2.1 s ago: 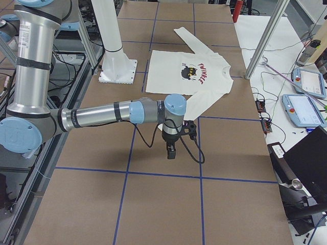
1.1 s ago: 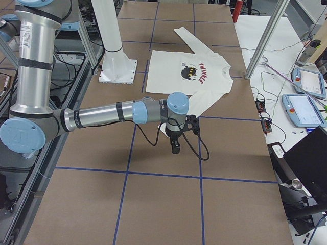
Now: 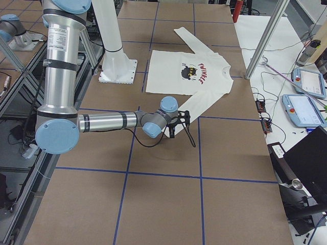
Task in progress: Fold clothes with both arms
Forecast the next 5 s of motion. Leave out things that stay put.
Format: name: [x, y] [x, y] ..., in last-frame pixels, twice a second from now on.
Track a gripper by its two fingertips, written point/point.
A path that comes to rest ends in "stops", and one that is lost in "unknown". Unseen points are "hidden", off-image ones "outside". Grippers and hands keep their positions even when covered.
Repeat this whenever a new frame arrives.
robot's left gripper: outside outside outside outside outside outside [186, 4]/[184, 8] [184, 17]/[184, 20] [183, 24]/[183, 27] [181, 27]/[182, 30] [183, 30]/[183, 30]
robot's right gripper: [172, 124]/[173, 136] [171, 131]/[170, 140] [170, 135]/[170, 135] [183, 104]/[183, 104] [196, 57]/[196, 57] [192, 42]/[192, 43] [194, 36]/[193, 44] [199, 46]/[196, 57] [199, 59]/[197, 71] [199, 61]/[197, 74] [199, 62]/[197, 74]

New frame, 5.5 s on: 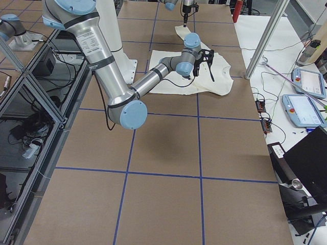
robot's left gripper: [185, 28]/[185, 28] [190, 33]/[190, 33] [185, 65]/[185, 65] [186, 75]/[187, 76] [187, 47]/[189, 48] [187, 39]/[189, 41] [186, 39]/[189, 41] [187, 39]/[189, 41] [185, 40]/[188, 41] [166, 48]/[168, 52] [158, 49]/[161, 53]
robot's right gripper: [200, 63]/[198, 76] [203, 73]/[202, 88] [203, 77]/[202, 92] [203, 77]/[202, 92] [185, 74]/[182, 87] [161, 78]/[157, 89] [150, 84]/[145, 92] [147, 90]/[145, 93] [146, 91]/[146, 91] [146, 86]/[146, 86] [146, 85]/[146, 86]

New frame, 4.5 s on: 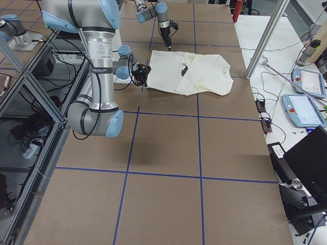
cream long-sleeve shirt: [189, 72] [189, 72] [189, 72] [189, 72] [189, 72] [189, 72] [187, 72] [185, 73] [187, 73] [191, 73] [196, 73]
robot's left gripper: [165, 48]/[168, 52] [158, 49]/[161, 53] [156, 50]/[158, 53] [153, 50]/[154, 53] [152, 51]/[154, 53] [152, 51]/[152, 52] [143, 46]/[143, 46] [150, 41]/[150, 41] [175, 45]/[175, 45] [191, 47]/[191, 48] [200, 50]/[200, 50]
robot's right gripper: [146, 86]/[146, 86] [146, 85]/[146, 86] [146, 86]/[146, 86] [146, 86]/[146, 86] [146, 86]/[146, 86] [146, 86]/[146, 86] [138, 83]/[138, 84] [146, 79]/[146, 79] [175, 80]/[174, 80] [196, 88]/[196, 88] [205, 94]/[205, 95]

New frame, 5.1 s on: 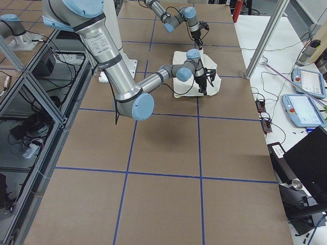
cream long-sleeve shirt: [197, 73] [197, 74] [197, 74] [198, 74] [198, 74] [198, 74] [197, 74] [195, 76] [183, 80] [171, 84] [165, 86]
robot's left gripper: [200, 50]/[200, 50] [202, 51]/[203, 51] [204, 50]/[204, 50] [203, 45]/[205, 47] [202, 43]/[204, 45] [201, 43]/[203, 45] [202, 43]/[203, 45] [202, 43]/[203, 45] [201, 43]/[203, 44] [194, 42]/[196, 43] [174, 48]/[177, 50]
robot's right gripper: [206, 95]/[206, 95] [209, 93]/[209, 93] [210, 91]/[210, 91] [199, 85]/[198, 89] [181, 85]/[177, 94] [180, 88]/[177, 95] [181, 92]/[178, 96] [176, 95]/[176, 95] [151, 84]/[151, 84] [123, 84]/[121, 88] [137, 73]/[132, 83]

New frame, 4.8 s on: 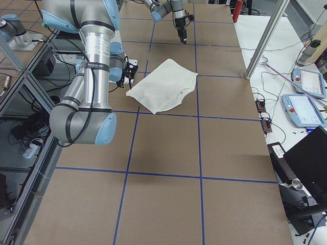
cream long-sleeve shirt: [165, 86] [165, 86] [165, 86] [166, 85] [167, 84] [169, 83] [178, 80] [186, 78] [190, 77] stops
robot's left gripper: [184, 43]/[186, 44] [165, 56]/[168, 59] [163, 61]/[165, 63] [166, 61]/[168, 63] [168, 62]/[169, 63] [178, 58]/[178, 58] [201, 57]/[201, 57] [216, 58]/[216, 58] [206, 50]/[209, 51] [204, 49]/[206, 49] [203, 49]/[206, 50]
robot's right gripper: [126, 80]/[122, 88] [151, 71]/[145, 82] [155, 72]/[149, 82] [155, 74]/[149, 84] [155, 74]/[149, 84] [155, 73]/[149, 84] [156, 71]/[150, 82] [158, 69]/[153, 79] [161, 74]/[155, 83] [163, 79]/[157, 86] [164, 79]/[158, 86]

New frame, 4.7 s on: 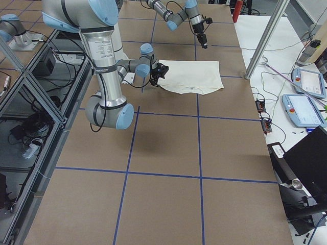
robot's left gripper: [204, 49]/[206, 49] [203, 49]/[206, 50] [203, 49]/[206, 49] [203, 49]/[206, 49] [203, 49]/[205, 49] [203, 49]/[205, 49] [203, 49]/[205, 49] [185, 51]/[188, 51] [168, 57]/[171, 58] [160, 60]/[163, 62] [156, 63]/[158, 64]
robot's right gripper: [164, 79]/[158, 87] [164, 79]/[159, 86] [164, 80]/[159, 87] [164, 80]/[159, 87] [165, 82]/[160, 88] [163, 84]/[161, 87] [162, 84]/[162, 84] [161, 80]/[161, 80] stops

